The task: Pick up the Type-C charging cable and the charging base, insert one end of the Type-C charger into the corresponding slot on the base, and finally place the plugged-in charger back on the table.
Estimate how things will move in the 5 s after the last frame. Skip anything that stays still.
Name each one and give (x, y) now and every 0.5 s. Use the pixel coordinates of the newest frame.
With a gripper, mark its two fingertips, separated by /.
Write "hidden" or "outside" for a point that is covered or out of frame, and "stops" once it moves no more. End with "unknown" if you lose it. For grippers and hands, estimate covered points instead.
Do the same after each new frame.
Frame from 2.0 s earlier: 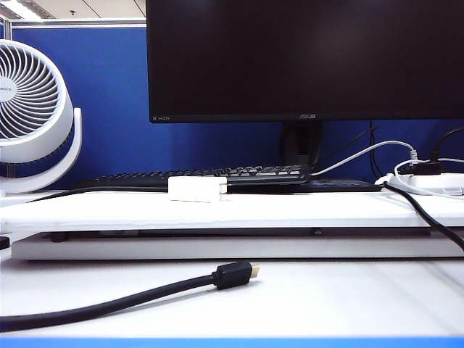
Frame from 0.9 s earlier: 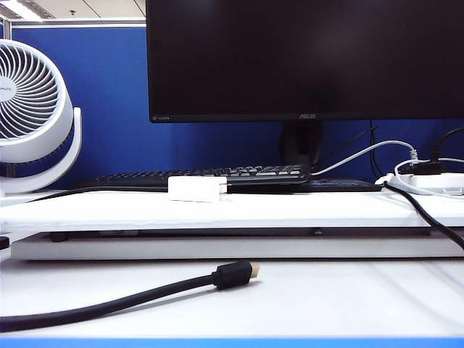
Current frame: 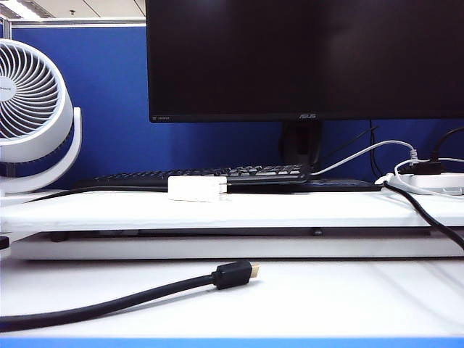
white charging base: (196, 189) (196, 189) (196, 189) (196, 189) (196, 189) (196, 189) (199, 189) (202, 188) (211, 187) stops
robot's left gripper: outside (84, 26)/(87, 23) (140, 84)/(153, 70) (185, 129)/(221, 74) (179, 172)/(217, 125) (174, 191)/(211, 147) (176, 192)/(211, 148) (184, 191)/(217, 146) (189, 191)/(223, 152) (179, 147)/(226, 120) (185, 172)/(234, 147)

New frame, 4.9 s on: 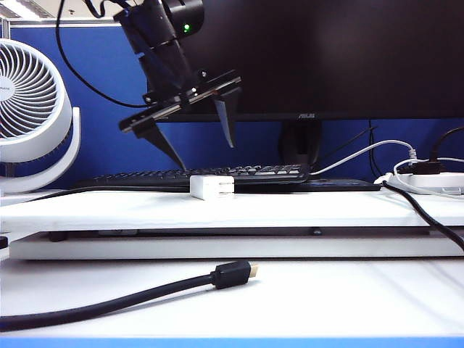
white charging base: (212, 187) (212, 187) (212, 187) (214, 186) (235, 164) (245, 151) (189, 181) (172, 185) (171, 189) stops
robot's left gripper: (183, 169)/(233, 145) (190, 186)/(240, 162) (187, 196)/(236, 175) (192, 194)/(225, 181) (213, 182)/(239, 170) (249, 146)/(271, 128) (187, 175)/(204, 175) (165, 172)/(187, 180) (159, 162)/(184, 168) (163, 182)/(190, 185) (165, 196)/(190, 199)

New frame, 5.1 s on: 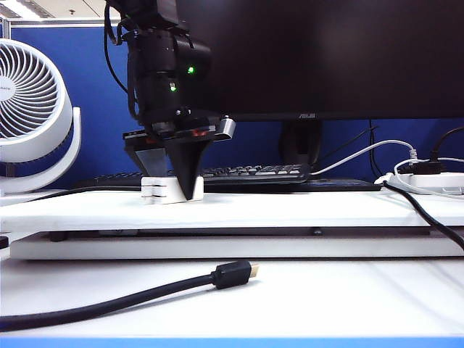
white charging base: (173, 189) (212, 131) (245, 66) hidden hidden hidden hidden hidden hidden hidden hidden
white Type-C charging cable: (429, 179) (429, 179) (429, 179) (429, 179) (429, 179) (429, 179) (429, 179) (429, 179) (426, 175) (412, 158) (415, 88)
robot's left gripper: (166, 196)/(190, 199) (197, 173)/(216, 166) outside outside outside outside outside stops
robot's right gripper: outside outside outside outside outside (460, 118)/(461, 118) outside outside outside (444, 173)/(445, 172) outside

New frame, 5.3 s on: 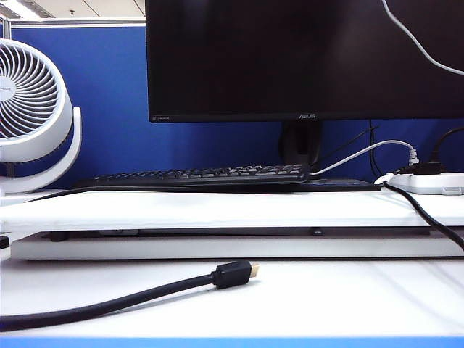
white Type-C charging cable: (418, 43) (432, 24) (447, 9) (452, 3) (445, 5) (436, 11) (421, 27) (423, 24) (427, 19) (428, 17) (425, 21)

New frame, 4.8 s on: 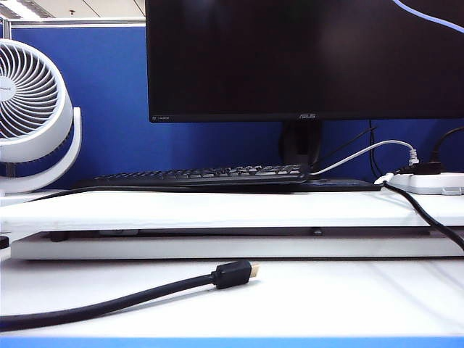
white Type-C charging cable: (428, 17) (423, 24) (423, 23) (423, 23) (423, 25) (423, 25) (421, 25) (418, 31) (414, 36) (408, 44) (405, 49)

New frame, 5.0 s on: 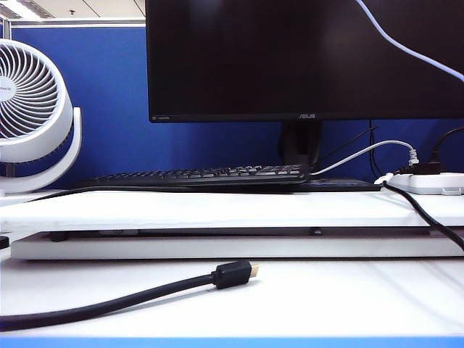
white charging base: hidden hidden hidden hidden hidden hidden hidden hidden hidden (245, 56) (260, 175)
white Type-C charging cable: (405, 49) (428, 24) (423, 28) (419, 36) (420, 36) (421, 38) (424, 37) (430, 30) (389, 80) (318, 184) (352, 180)
robot's left gripper: outside outside outside outside outside outside outside outside outside (243, 70)/(262, 47) (258, 193)/(291, 185)

